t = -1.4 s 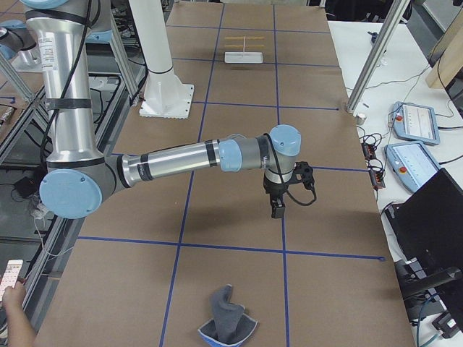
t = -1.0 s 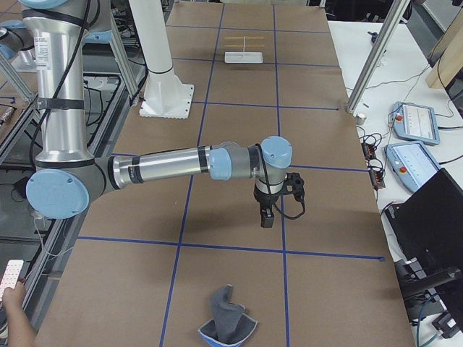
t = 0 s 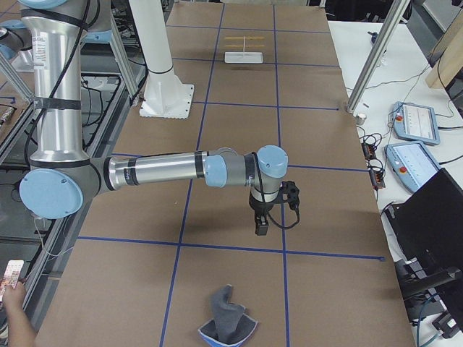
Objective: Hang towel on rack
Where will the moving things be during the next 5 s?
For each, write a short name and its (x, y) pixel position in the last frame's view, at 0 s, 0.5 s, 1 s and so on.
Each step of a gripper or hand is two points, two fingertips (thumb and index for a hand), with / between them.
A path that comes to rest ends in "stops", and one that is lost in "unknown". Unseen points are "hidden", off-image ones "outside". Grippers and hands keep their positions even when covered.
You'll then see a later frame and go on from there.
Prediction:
blue and gray towel: (227, 320) (227, 320) (227, 320) (227, 320) (227, 320) (227, 320) (228, 320) (233, 309) (248, 277) (262, 225) (277, 159)
human hand: (8, 286)/(20, 281) (5, 285)/(19, 281) (3, 285)/(18, 281) (2, 285)/(18, 281) (4, 285)/(18, 281) (7, 284)/(19, 281) (11, 279)/(22, 282) (13, 277)/(23, 282) (9, 278)/(23, 282) (6, 282)/(22, 282) (4, 287)/(20, 281)
robot's left gripper: outside outside outside outside outside outside outside outside outside (266, 0)/outside (274, 7)/(277, 6)
robot's right gripper: (255, 209)/(259, 233) (251, 244)/(256, 270) (241, 276)/(247, 304) (226, 301)/(230, 330) (213, 310)/(216, 339) (209, 318)/(212, 345) (205, 327)/(206, 343) (214, 331)/(214, 331) (253, 283)/(253, 283) (272, 199)/(272, 199) (282, 132)/(282, 132)

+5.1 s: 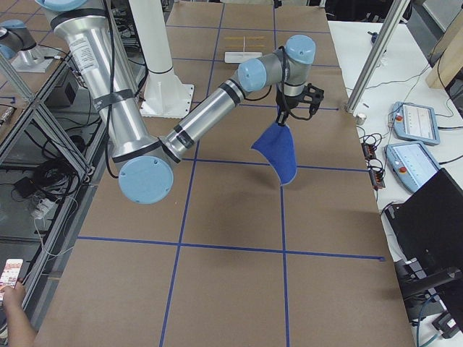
blue and gray towel: (279, 150) (279, 121) (279, 92) (278, 78) (278, 72) (278, 67) stops
robot's left gripper: (275, 9)/(278, 7) (273, 25)/(283, 23) (266, 44)/(281, 41) (264, 53)/(280, 48) (261, 58)/(277, 53) (259, 60)/(275, 55) (259, 63)/(276, 56) (261, 64)/(276, 57) (268, 63)/(272, 60) (268, 60)/(269, 59) (267, 60)/(276, 54)
robot's right gripper: (281, 125)/(281, 125) (275, 85)/(275, 86) (280, 64)/(280, 64) (283, 51)/(282, 51) (282, 45)/(282, 45) (283, 42)/(283, 42) (284, 40)/(284, 40) (284, 39)/(283, 39) (284, 39)/(283, 40) (284, 40)/(284, 40) (289, 42)/(289, 42)

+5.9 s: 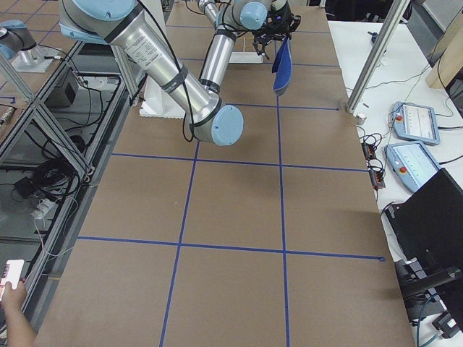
blue and gray towel: (282, 67) (279, 67) (277, 68) (274, 70) (273, 72) (272, 74) (268, 74) (262, 66) (258, 54) (254, 42) (252, 41)
robot's left gripper: (269, 59)/(284, 48) (270, 61)/(285, 49) (269, 61)/(284, 50) (274, 60)/(282, 54) (279, 57)/(279, 56) (278, 56)/(278, 56) (269, 57)/(269, 56) (250, 45)/(250, 45) (247, 31)/(247, 30) (250, 21)/(250, 21) (251, 20)/(251, 20)
robot's right gripper: (290, 39)/(290, 39) (287, 36)/(286, 36) (283, 36)/(283, 36) (278, 40)/(278, 40) (276, 41)/(275, 42) (284, 44)/(269, 48) (284, 56)/(265, 67) (280, 73)/(265, 87) (277, 86)/(264, 101) (276, 91)/(264, 105) (276, 92)/(264, 106)

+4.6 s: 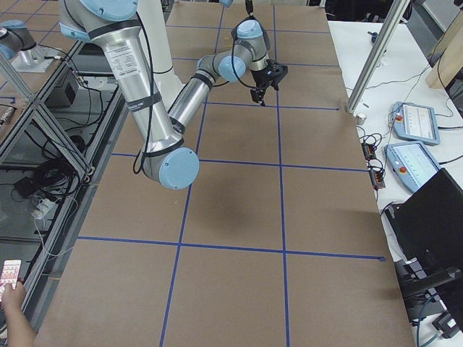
human hand: (8, 284)/(20, 282) (13, 282)/(21, 283) (15, 281)/(22, 283) (15, 280)/(22, 283) (14, 279)/(22, 283) (11, 280)/(22, 283) (8, 280)/(22, 284) (7, 280)/(22, 284) (8, 281)/(20, 283) (4, 288)/(19, 282) (1, 293)/(18, 282)
robot's left gripper: (251, 20)/(251, 20) (251, 20)/(251, 20) (251, 19)/(253, 17) (258, 9)/(260, 7) (266, 0)/(265, 6) outside/(264, 2) outside/(261, 1) outside stops
robot's right gripper: (276, 92)/(264, 106) (276, 92)/(264, 106) (277, 93)/(265, 108) (278, 107)/(268, 122) (281, 133)/(276, 151) (278, 175)/(279, 197) (260, 218)/(265, 243) (256, 223)/(261, 249) (258, 220)/(263, 245) (257, 213)/(262, 239) (258, 211)/(264, 235)

